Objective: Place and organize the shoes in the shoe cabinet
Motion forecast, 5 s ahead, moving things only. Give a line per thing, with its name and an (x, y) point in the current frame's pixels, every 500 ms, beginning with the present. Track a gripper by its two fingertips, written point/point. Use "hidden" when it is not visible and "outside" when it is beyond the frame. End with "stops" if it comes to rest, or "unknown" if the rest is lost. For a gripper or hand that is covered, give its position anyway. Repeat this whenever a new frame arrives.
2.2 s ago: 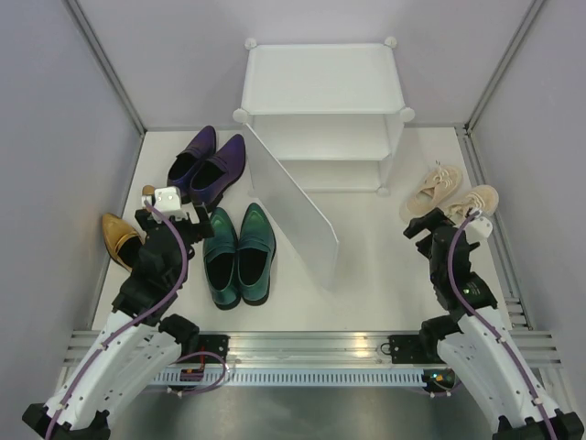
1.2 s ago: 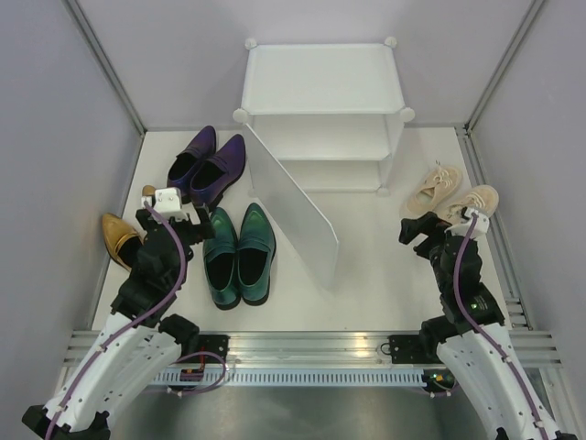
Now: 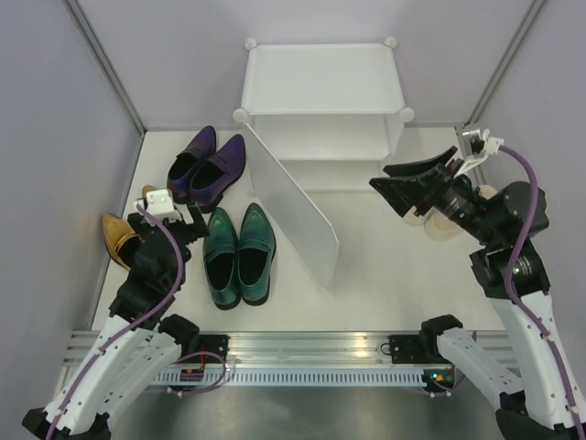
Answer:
green loafer: (222, 258) (222, 258) (222, 258) (221, 259) (221, 260) (223, 265) (227, 263) (247, 235) (350, 161) (425, 186) (362, 226)
green loafer: (256, 254) (256, 254) (256, 254) (256, 254) (255, 254) (255, 255) (261, 251) (287, 217) (399, 155) (473, 191) (401, 216)
robot's left gripper: (159, 214)/(195, 207) (143, 218)/(178, 206) (107, 236)/(138, 211) (112, 232)/(143, 209) (116, 229)/(148, 207) (117, 228)/(150, 207) (114, 230)/(146, 209) (112, 232)/(143, 210) (115, 230)/(147, 209) (123, 226)/(155, 207) (127, 225)/(159, 207)
robot's right gripper: (372, 178)/(385, 167) (271, 163)/(291, 154) (238, 244)/(260, 234) (223, 266)/(248, 257) (232, 264)/(243, 261) (245, 267)/(246, 267) (254, 267)/(255, 267) (272, 234)/(273, 233) (399, 173)/(400, 173) (438, 212)/(440, 212) (355, 257)/(357, 257)

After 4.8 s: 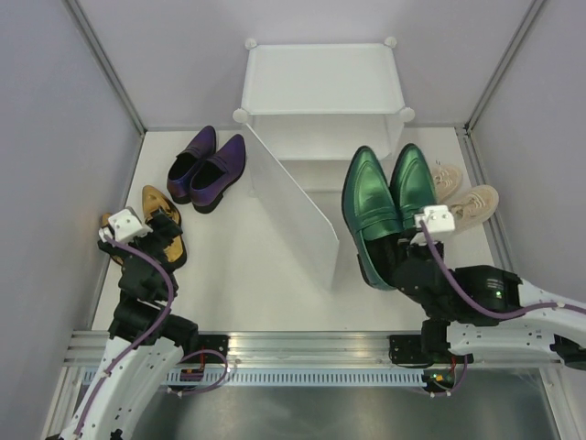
green loafer: (374, 218) (337, 244) (283, 278) (308, 250) (317, 255) (314, 252) stops
green loafer: (416, 210) (370, 229) (308, 256) (337, 240) (351, 252) stops
white cabinet door: (292, 207) (266, 215) (226, 214) (215, 214) stops
robot's right gripper: (397, 235)/(398, 234) (353, 259)/(354, 259) (301, 277)/(302, 276) (326, 255)/(327, 254) (335, 257)/(340, 257) (325, 238)/(345, 239) (322, 250)/(334, 249) (330, 268)/(340, 267) (326, 258)/(339, 257) (329, 263)/(337, 262) (324, 264)/(329, 263)

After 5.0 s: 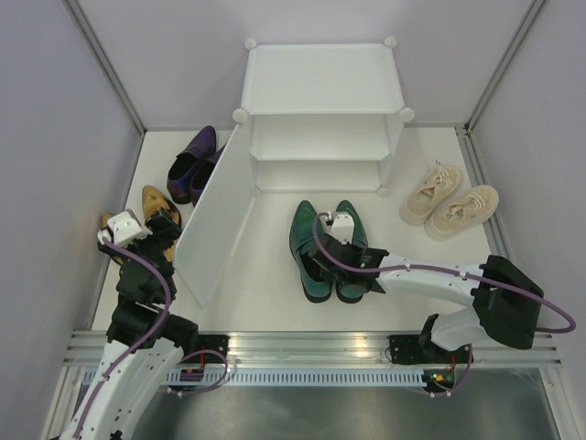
green loafer: (311, 251) (309, 252) (309, 211) (304, 167) (290, 145) (283, 135) (279, 127) (278, 122) stops
robot's right gripper: (324, 263)/(328, 263) (325, 259)/(325, 259) (331, 220)/(331, 220) (327, 176)/(327, 176) (307, 153)/(307, 153) (303, 146)/(303, 146) (297, 138)/(297, 138) (287, 123)/(298, 130) (280, 121)/(295, 129) (286, 133)/(303, 137) (278, 171)/(303, 163)

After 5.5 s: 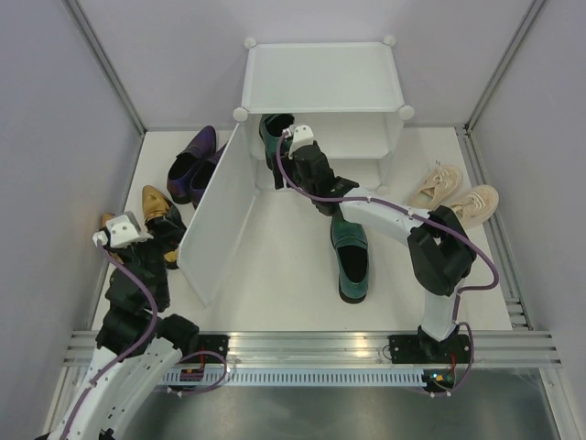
robot's left gripper: (137, 219)/(172, 206) (122, 156)/(167, 155) (201, 171)/(233, 182) (214, 185)/(221, 188) (214, 186)/(214, 186) stops
robot's right gripper: (275, 170)/(299, 162) (275, 165)/(299, 158) (276, 162)/(298, 156) (275, 161)/(295, 156) (273, 156)/(290, 152) (270, 151)/(286, 148) (268, 148)/(285, 145) (265, 150)/(292, 145) (260, 147)/(288, 142) (260, 140)/(286, 138) (260, 136)/(288, 136)

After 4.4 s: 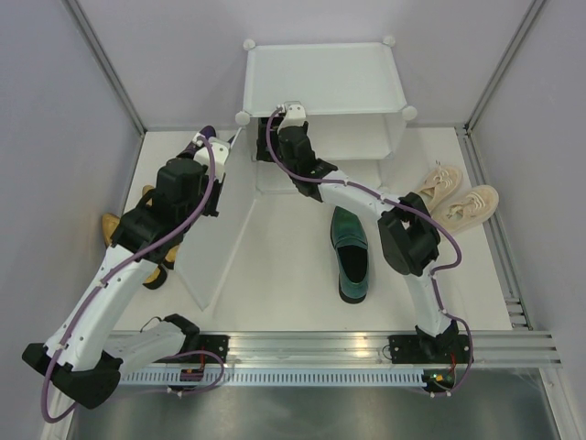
robot's right gripper: (260, 140)/(286, 138) (259, 136)/(288, 136) (260, 137)/(286, 137) (260, 140)/(281, 138) (256, 139)/(282, 138) (252, 140)/(280, 139) (253, 144)/(281, 142) (274, 147)/(302, 146) (325, 193)/(355, 190) (355, 244)/(384, 242) (357, 265)/(379, 266)

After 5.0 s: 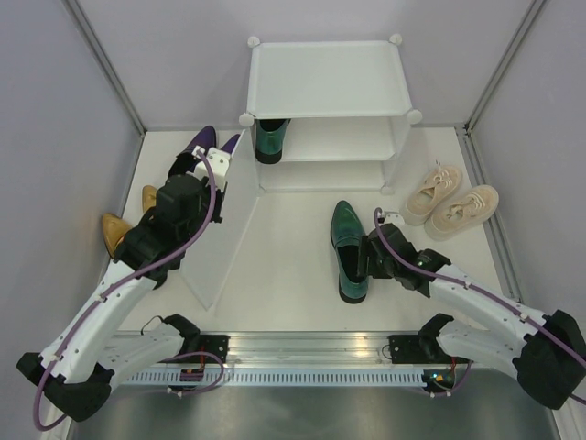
green loafer: (350, 252) (346, 248) (341, 235) (334, 182) (328, 147) (326, 134) (324, 128) (320, 126) stops
robot's right gripper: (356, 266)/(379, 267) (360, 263)/(364, 264) (357, 243)/(357, 243) (354, 191)/(354, 191) (344, 157)/(344, 157) (339, 145)/(339, 145) (337, 138)/(337, 138) (330, 129)/(341, 135) (321, 127)/(344, 138) (325, 115)/(352, 127) (314, 162)/(342, 158)

